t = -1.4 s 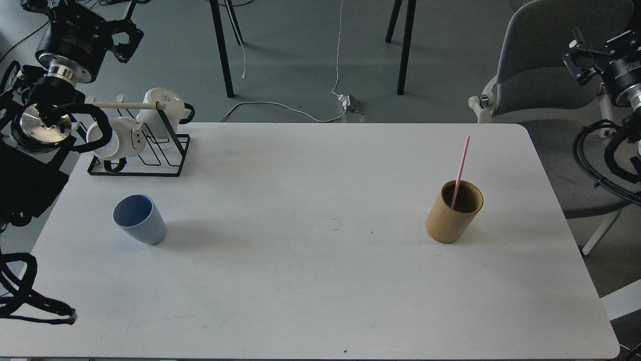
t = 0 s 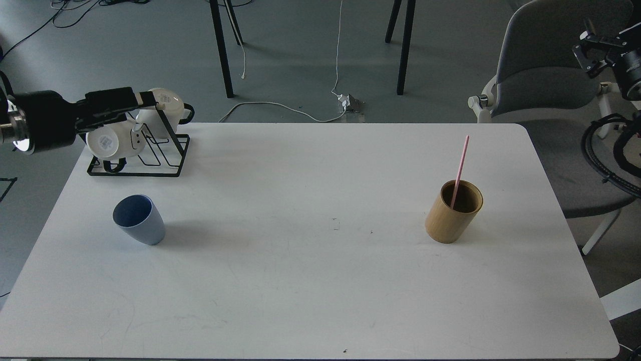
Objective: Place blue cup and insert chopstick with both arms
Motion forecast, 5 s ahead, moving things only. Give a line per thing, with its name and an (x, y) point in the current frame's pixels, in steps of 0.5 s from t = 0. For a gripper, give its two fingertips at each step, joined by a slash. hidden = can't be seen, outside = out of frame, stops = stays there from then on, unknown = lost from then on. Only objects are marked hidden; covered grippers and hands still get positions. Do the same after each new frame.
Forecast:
blue cup: (139, 220) (139, 220) (139, 220) (142, 220) (181, 199) (281, 217) (342, 228) (342, 238) stops
robot's left gripper: (145, 110)/(115, 123) (129, 179)/(99, 173) (130, 208)/(105, 200) (124, 209)/(123, 209) (154, 187)/(154, 187) (290, 185)/(289, 185) (334, 205)/(333, 203) (331, 219)/(327, 213) (349, 204)/(327, 178) (307, 26)/(296, 63) outside
robot's right gripper: outside/(590, 16) outside/(595, 21) outside/(596, 18) outside/(602, 18) outside/(607, 16) outside/(636, 11) outside outside outside outside/(615, 22) (494, 78)/(520, 92)

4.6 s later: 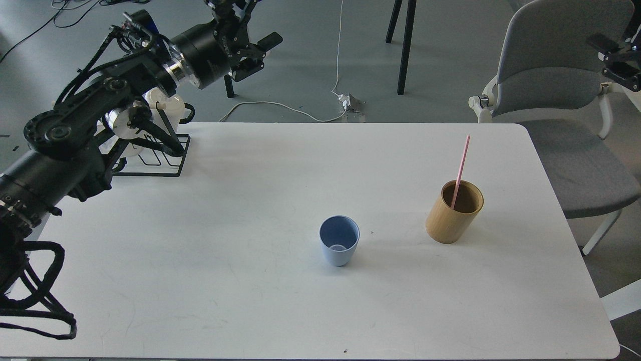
pink chopstick: (458, 183) (458, 183) (458, 183) (459, 178) (453, 149) (382, 102) (349, 167) (337, 195) (336, 211) (349, 212) (350, 213)
robot's left gripper: outside/(277, 37) outside/(174, 4) outside/(154, 15) outside/(143, 23) outside/(139, 23) outside/(137, 24) outside/(138, 21) outside/(136, 17) outside/(135, 17) outside/(130, 16) outside/(143, 23)
robot's right gripper: outside/(588, 34) (470, 111)/(499, 115) (450, 160)/(467, 159) (456, 159)/(457, 159) (471, 111)/(471, 111) (380, 70)/(380, 70) (345, 156)/(345, 156) (332, 165)/(333, 164) (329, 180)/(345, 174) (381, 55)/(406, 68) outside/(511, 11)

